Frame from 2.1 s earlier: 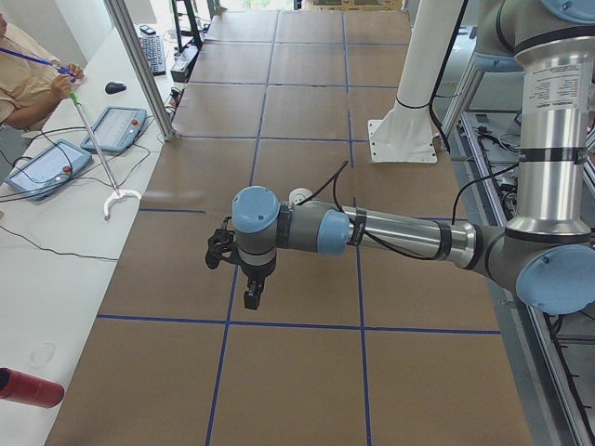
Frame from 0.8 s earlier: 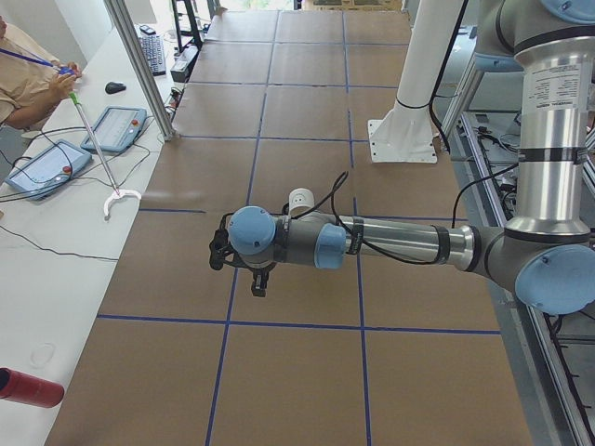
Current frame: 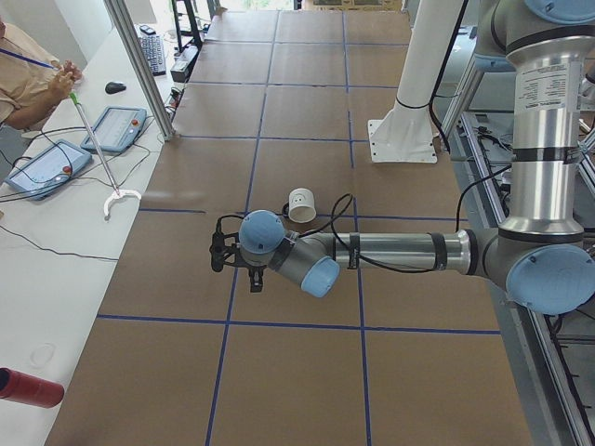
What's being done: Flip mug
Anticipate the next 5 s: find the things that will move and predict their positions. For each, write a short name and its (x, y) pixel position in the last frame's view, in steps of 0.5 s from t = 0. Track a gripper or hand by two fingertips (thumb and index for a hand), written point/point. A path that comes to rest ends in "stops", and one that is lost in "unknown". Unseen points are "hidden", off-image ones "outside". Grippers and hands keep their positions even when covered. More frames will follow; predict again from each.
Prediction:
robot's left gripper: (255, 278)/(254, 247) (261, 267)/(259, 237) (271, 252)/(270, 223) (276, 230)/(272, 204) (287, 219)/(281, 194) (294, 213)/(289, 191) (295, 214)/(289, 192) (300, 210)/(295, 189) stops

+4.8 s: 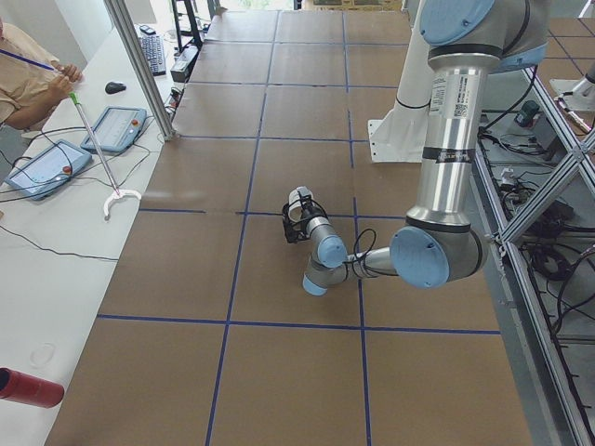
white mug with black handle: (300, 204) (299, 203) (298, 201) (297, 199) (295, 194) (290, 180) (280, 163) (271, 146) (279, 139) (287, 131) (295, 129)
robot's left gripper: (303, 210)/(300, 190) (298, 209)/(294, 189) (294, 206)/(291, 189) (292, 198)/(291, 195) (292, 193)/(292, 192) (287, 179)/(286, 177) (275, 160)/(274, 158) (264, 137)/(264, 136) (274, 125)/(274, 124) (283, 122)/(282, 121) (290, 122)/(289, 122)

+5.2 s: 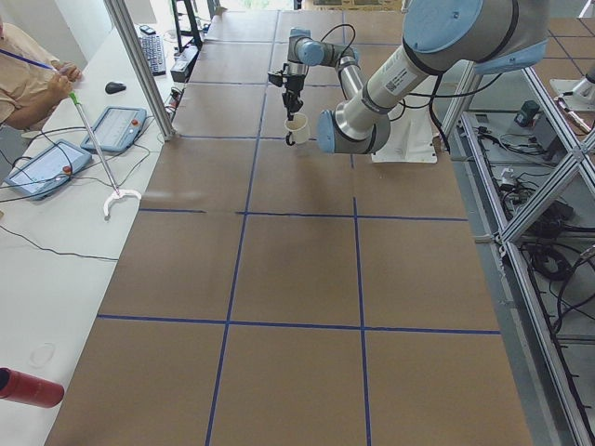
white mug with black handle: (297, 129) (288, 129) (282, 129) (285, 130) (285, 130) (285, 130) (285, 130) hidden hidden (285, 130) (285, 130)
human hand on the left: (63, 75)/(70, 81) (63, 75)/(70, 81) (63, 75)/(70, 81) (63, 75)/(70, 81) (40, 57)/(42, 56) (14, 38)/(11, 29) (7, 32)/(2, 21) stops
robot's left gripper: (288, 122)/(287, 121) (277, 120)/(277, 120) (279, 121)/(278, 121) (282, 123)/(281, 120) (286, 119)/(280, 109) (278, 112)/(272, 101) (269, 117)/(265, 104) (250, 137)/(248, 120) (237, 181)/(240, 161) (229, 223)/(238, 201) (238, 272)/(250, 244)

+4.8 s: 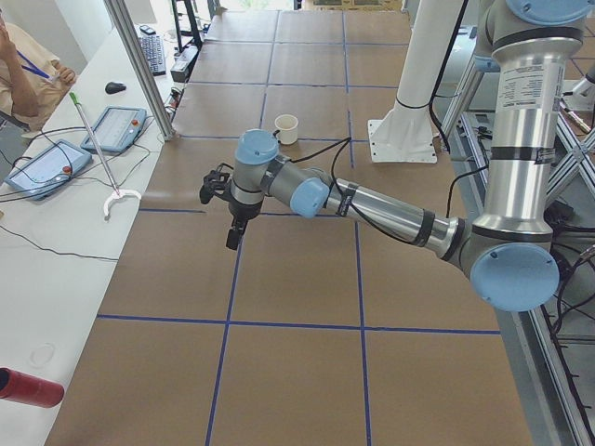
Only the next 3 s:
human hand on the left: (6, 32)/(2, 21) (7, 34)/(2, 23) (24, 46)/(24, 40) (44, 59)/(48, 58) (62, 72)/(71, 75) (65, 73)/(73, 78) (67, 73)/(74, 79)
robot's left gripper: (232, 245)/(243, 220) (246, 298)/(258, 268) (265, 330)/(274, 297) (269, 336)/(277, 302) (265, 318)/(274, 284) (270, 316)/(275, 281) (247, 307)/(253, 274)

